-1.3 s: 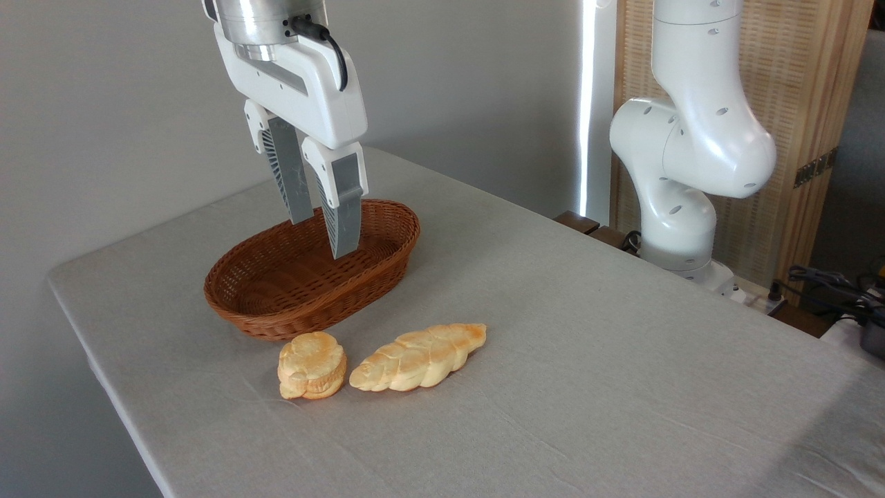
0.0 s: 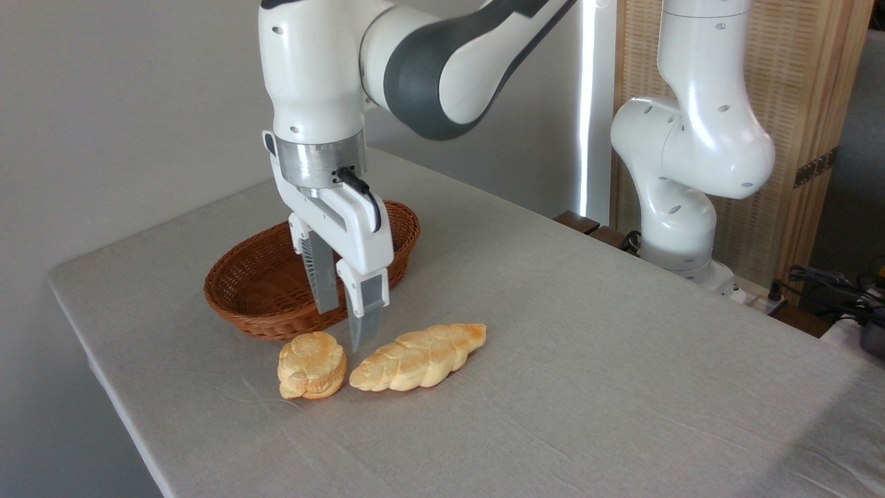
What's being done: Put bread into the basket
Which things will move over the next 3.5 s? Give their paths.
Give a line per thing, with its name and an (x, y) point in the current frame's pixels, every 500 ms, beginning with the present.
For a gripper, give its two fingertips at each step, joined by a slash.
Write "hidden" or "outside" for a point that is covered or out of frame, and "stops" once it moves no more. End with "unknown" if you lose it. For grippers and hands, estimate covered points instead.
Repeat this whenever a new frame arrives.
round bread roll: (312, 365) (312, 365) (312, 365) (312, 365) (312, 372) (279, 340) (292, 300) (336, 255)
robot gripper: (328, 310)/(362, 353) (311, 329)/(347, 371) (295, 349)/(332, 390) (297, 351)/(332, 391) (301, 360)/(319, 379) (269, 322)/(287, 342) (259, 282)/(278, 304) (264, 239)/(286, 266)

